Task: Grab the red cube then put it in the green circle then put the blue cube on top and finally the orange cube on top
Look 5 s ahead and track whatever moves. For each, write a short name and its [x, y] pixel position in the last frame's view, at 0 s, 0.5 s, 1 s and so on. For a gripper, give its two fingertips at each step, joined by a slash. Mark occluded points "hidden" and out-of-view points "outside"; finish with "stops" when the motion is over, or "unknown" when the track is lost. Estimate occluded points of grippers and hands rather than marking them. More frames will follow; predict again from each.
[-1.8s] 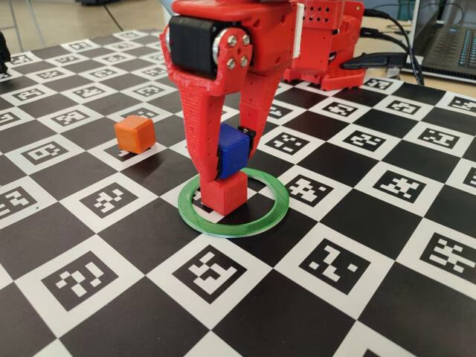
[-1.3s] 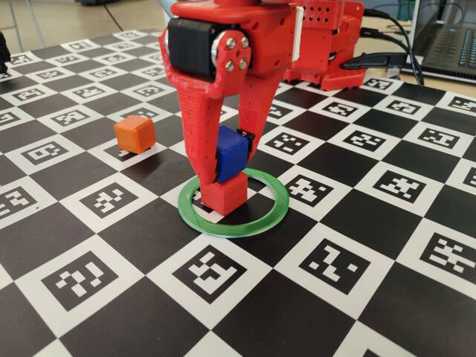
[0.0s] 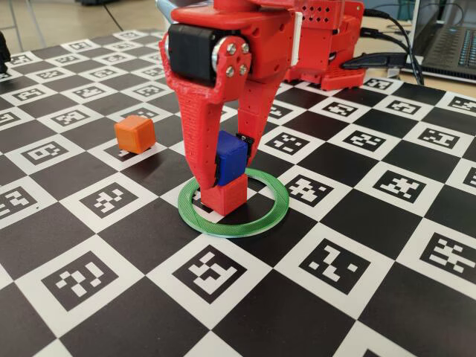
red robot gripper: [209, 188]/[245, 164] [195, 196]/[245, 165] [184, 178]/[246, 147] [175, 141]/[248, 117] outside outside outside outside outside [89, 141]/[155, 117] [90, 146]/[155, 122]

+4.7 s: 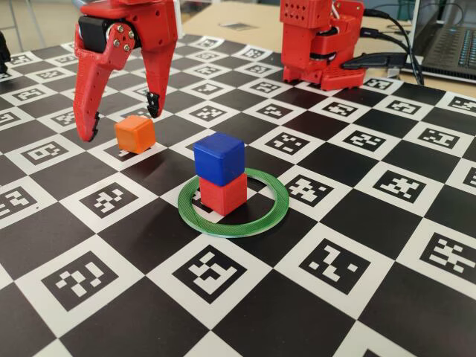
orange cube: [135, 134] [135, 134] [135, 134] [135, 134] [135, 134] [142, 130] [151, 112] [159, 53] hidden hidden [265, 60]
red robot gripper: [89, 141]/[155, 117] [91, 149]/[155, 125] [92, 157]/[155, 132] [101, 159]/[153, 133] [114, 158]/[153, 133] [129, 153]/[157, 131] [143, 133]/[164, 115] [150, 74]/[173, 58] outside outside [242, 84]/[282, 69]

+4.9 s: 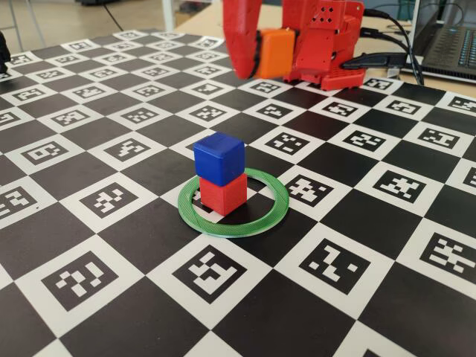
orange cube: [270, 54] [244, 85] [227, 84] [219, 97] [218, 106] [224, 110] [228, 118] [227, 121] [221, 124] stops
red robot gripper: [247, 77]/[287, 62] [222, 111]/[263, 94] [204, 109]/[245, 93] [196, 123]/[237, 105] [197, 132]/[237, 113] [203, 136]/[243, 116] [208, 145]/[247, 123] [207, 147]/[246, 126] [194, 152]/[244, 126] [180, 154]/[249, 126] [197, 66]/[254, 61]

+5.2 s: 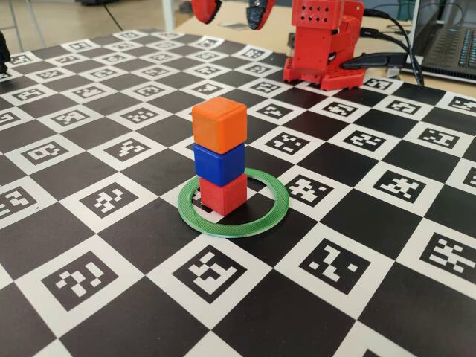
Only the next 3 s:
red robot gripper: [206, 22]/[255, 29] [184, 30]/[207, 28] [186, 51]/[191, 44] [226, 90]/[223, 88] [248, 99]/[244, 99] [263, 100]/[256, 101] [266, 100]/[259, 101]

